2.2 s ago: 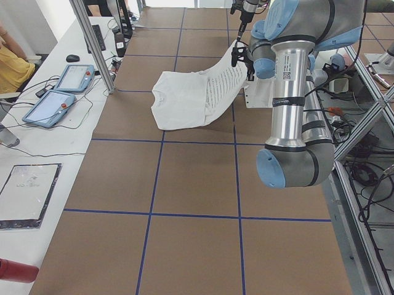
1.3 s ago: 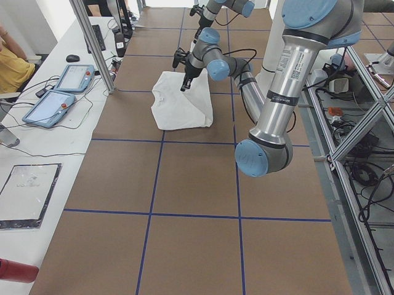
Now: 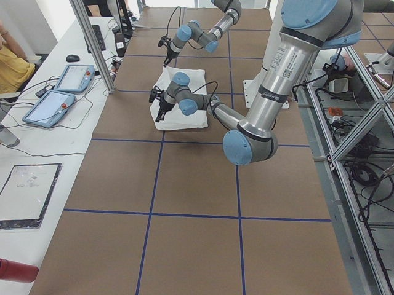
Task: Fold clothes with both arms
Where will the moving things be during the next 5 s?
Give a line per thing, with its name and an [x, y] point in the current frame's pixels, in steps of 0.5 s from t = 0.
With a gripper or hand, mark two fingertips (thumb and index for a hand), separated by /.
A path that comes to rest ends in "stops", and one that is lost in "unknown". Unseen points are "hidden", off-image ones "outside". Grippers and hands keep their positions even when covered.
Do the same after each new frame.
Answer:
white shirt: [179, 100] [179, 100] [179, 100] [179, 100] [179, 100] [179, 100] [179, 100] [178, 100] [177, 101] [170, 108] [163, 113]
robot's left gripper: [157, 121]/[157, 121] [156, 121]/[157, 120] [166, 121]/[171, 112] [188, 130]/[192, 118] [196, 125]/[200, 113] [198, 125]/[201, 112] [201, 124]/[204, 112] [201, 122]/[202, 117] [199, 123]/[199, 123] [175, 133]/[175, 133] [132, 129]/[132, 129]
robot's right gripper: [165, 66]/[165, 66] [164, 68]/[165, 65] [167, 61]/[171, 54] [170, 60]/[174, 52] [171, 61]/[174, 53] [171, 61]/[174, 53] [171, 61]/[174, 53] [171, 61]/[174, 53] [171, 61]/[174, 53] [172, 62]/[175, 55] [174, 65]/[176, 57]

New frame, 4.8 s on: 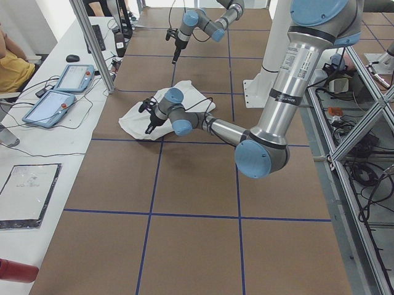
white shirt: [166, 112] [159, 114] [154, 116] stops
robot's left gripper: [149, 134]/[149, 133] [122, 122]/[123, 121] [127, 120]/[132, 115] [128, 123]/[138, 113] stops
robot's right gripper: [173, 64]/[176, 56] [175, 65]/[177, 57] [177, 72]/[181, 64] [175, 85]/[181, 79] [173, 91]/[180, 85] [176, 94]/[182, 87] [179, 94]/[185, 88] [184, 95]/[189, 88] [185, 95]/[190, 90] [186, 95]/[190, 91] [188, 93]/[188, 93]

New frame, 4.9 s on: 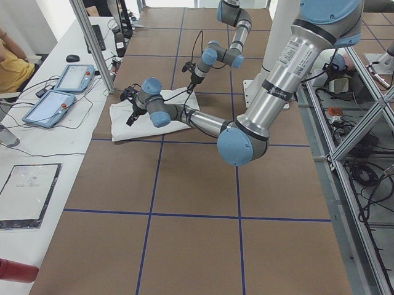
robot's left gripper: [130, 125]/[139, 114] [130, 125]/[139, 114] [130, 125]/[139, 114] [130, 125]/[139, 115] [133, 131]/[142, 120] [136, 135]/[145, 123] [138, 138]/[146, 126] stops
robot's right gripper: [188, 93]/[188, 93] [189, 91]/[189, 91] [184, 86]/[188, 81] [185, 88]/[188, 79] [187, 95]/[186, 84] [189, 96]/[185, 87] [188, 95]/[185, 90] [189, 98]/[186, 93] [189, 98]/[187, 95] [186, 96]/[186, 96] [184, 89]/[184, 89]

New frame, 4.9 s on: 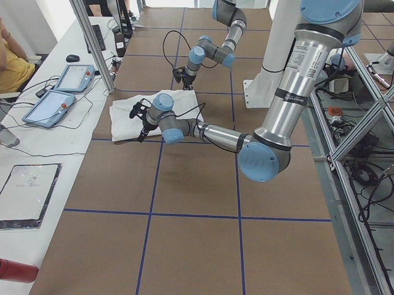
white shirt: [155, 114] [157, 113] [158, 112] [158, 112] [158, 112] [158, 112] [158, 112] [158, 112] [159, 111] [159, 110] [163, 108]
black computer mouse: [73, 58] [73, 58] [72, 58] [72, 58] [71, 57] [61, 61] stops
human hand: outside outside outside outside [66, 54]/[73, 54] [59, 58]/[65, 58] stops
robot's right gripper: [184, 90]/[184, 90] [187, 84]/[187, 84] [186, 85]/[185, 81] [188, 86]/[188, 79] [193, 90]/[198, 85] [193, 91]/[199, 88] [193, 94]/[198, 91] [192, 94]/[196, 92] [192, 93]/[193, 92] [190, 90]/[190, 90] [200, 85]/[200, 85]

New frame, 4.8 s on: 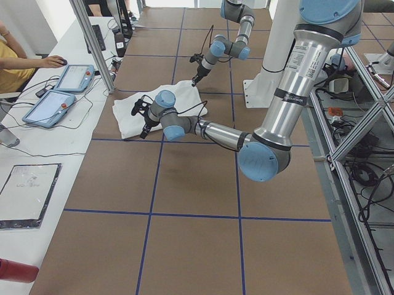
white shirt: [159, 109] [167, 106] [174, 103] [174, 103] [174, 103] [174, 103] [174, 103] [174, 103] [174, 103] [174, 103] [181, 101]
robot's left gripper: [142, 136]/[149, 124] [142, 134]/[149, 121] [162, 121]/[166, 107] [200, 110]/[198, 97] [216, 115]/[211, 104] [220, 118]/[215, 109] [220, 118]/[216, 110] [218, 117]/[215, 110] [218, 116]/[215, 110] [216, 113]/[216, 113] [216, 101]/[216, 101]
robot's right gripper: [192, 86]/[192, 86] [208, 84]/[208, 84] [211, 83]/[211, 83] [210, 83]/[210, 83] [210, 83]/[210, 83] [209, 83]/[210, 83] [209, 83]/[210, 83] [210, 83]/[210, 83] [210, 83]/[210, 82] [210, 83]/[210, 82] [211, 77]/[211, 77]

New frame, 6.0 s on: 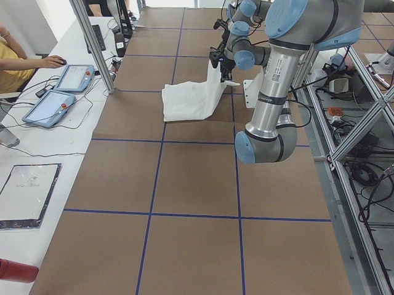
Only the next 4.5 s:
white shirt: [196, 97] [190, 98] [185, 100] [182, 100] stops
robot's left gripper: [222, 82]/[222, 82] [199, 89]/[199, 88] [174, 98]/[174, 98] [164, 109]/[164, 108] [162, 112]/[162, 111] [156, 112]/[159, 102] [153, 114]/[158, 103] stops
robot's right gripper: [215, 58]/[215, 58] [194, 67]/[194, 67] [178, 75]/[178, 75] [172, 82]/[172, 82] [169, 85]/[170, 84] [165, 85]/[169, 79] [178, 95]/[182, 86] [184, 98]/[188, 89] [187, 98]/[191, 92] [189, 95]/[189, 95]

